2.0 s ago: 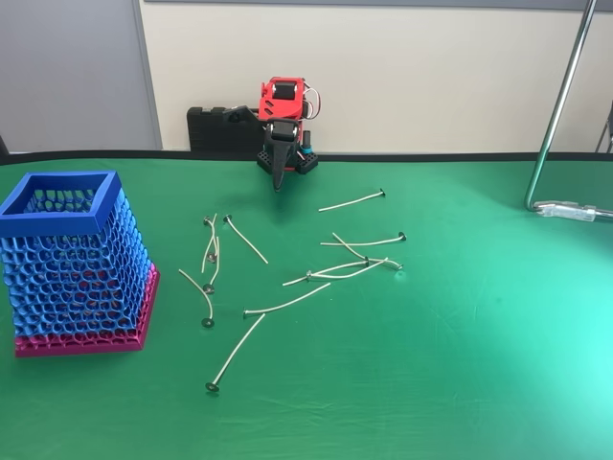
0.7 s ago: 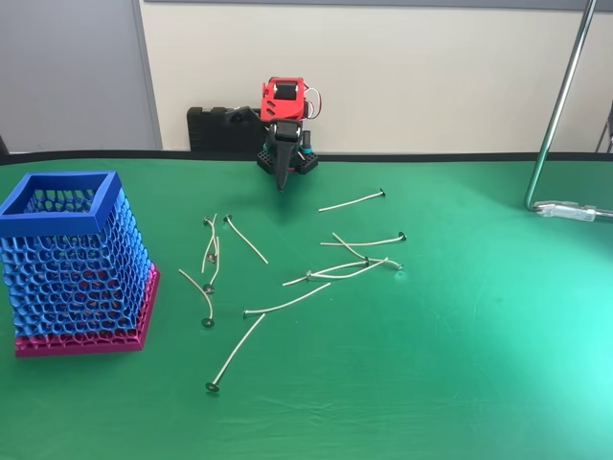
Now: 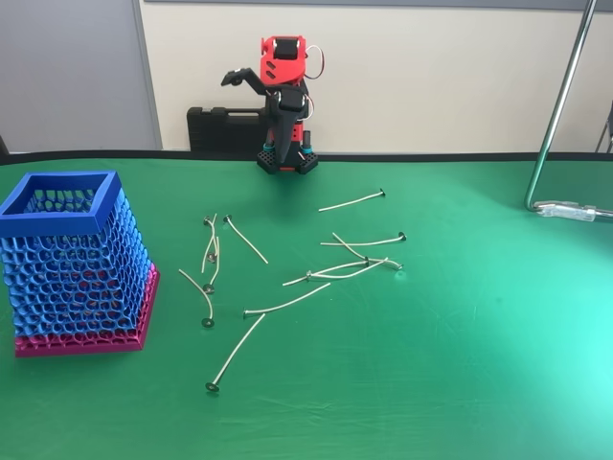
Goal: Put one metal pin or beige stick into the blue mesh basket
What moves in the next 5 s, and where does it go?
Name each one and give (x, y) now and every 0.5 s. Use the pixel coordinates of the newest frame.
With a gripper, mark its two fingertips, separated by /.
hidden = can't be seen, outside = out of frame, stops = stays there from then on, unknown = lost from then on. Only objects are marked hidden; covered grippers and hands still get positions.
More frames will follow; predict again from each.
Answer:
gripper: (282, 165)/(282, 165) (262, 158)/(262, 158) (245, 173)/(245, 173) (239, 194)/(239, 194) (235, 203)/(237, 206) (235, 207)/(238, 213) (237, 206)/(241, 213) (237, 208)/(242, 216) (232, 209)/(237, 215) (228, 211)/(233, 218) (228, 214)/(233, 221)

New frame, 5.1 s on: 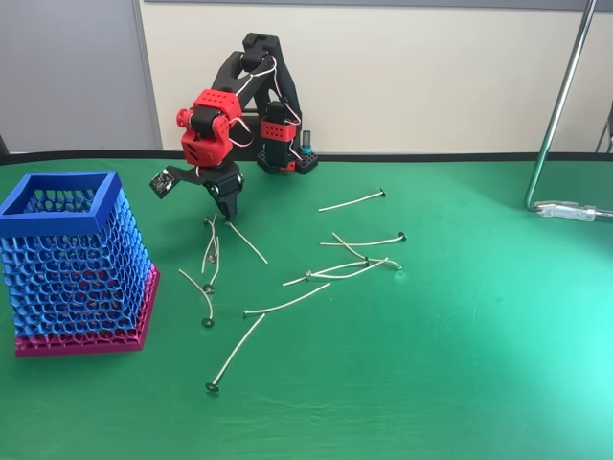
beige wick with metal base: (246, 240) (238, 231) (235, 221) (211, 150) (169, 76) (130, 58) (102, 90) (100, 152) (120, 232) (158, 328) (166, 347)
gripper: (228, 214)/(232, 221) (226, 215)/(227, 215) (223, 208)/(223, 208) (203, 162)/(203, 162) (156, 101)/(156, 101) (106, 96)/(106, 96) (68, 118)/(69, 118) (67, 168)/(67, 168) (57, 170)/(62, 161) (76, 133)/(76, 133) (170, 59)/(170, 59)

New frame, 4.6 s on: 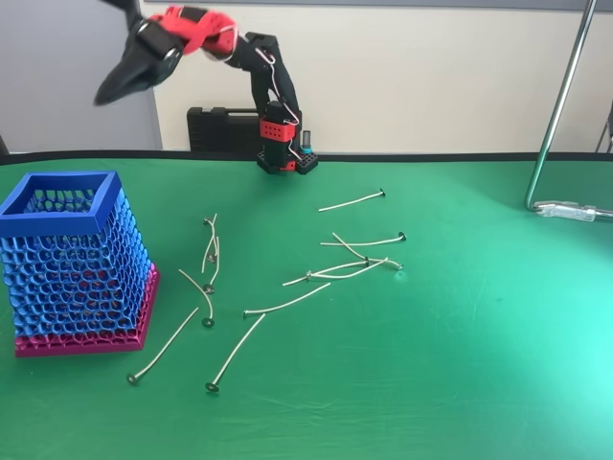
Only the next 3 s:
gripper: (88, 108)/(88, 108) (187, 52)/(187, 52) (252, 74)/(252, 74) (269, 128)/(269, 128) (275, 169)/(275, 169) (275, 193)/(275, 193) (275, 193)/(275, 193)

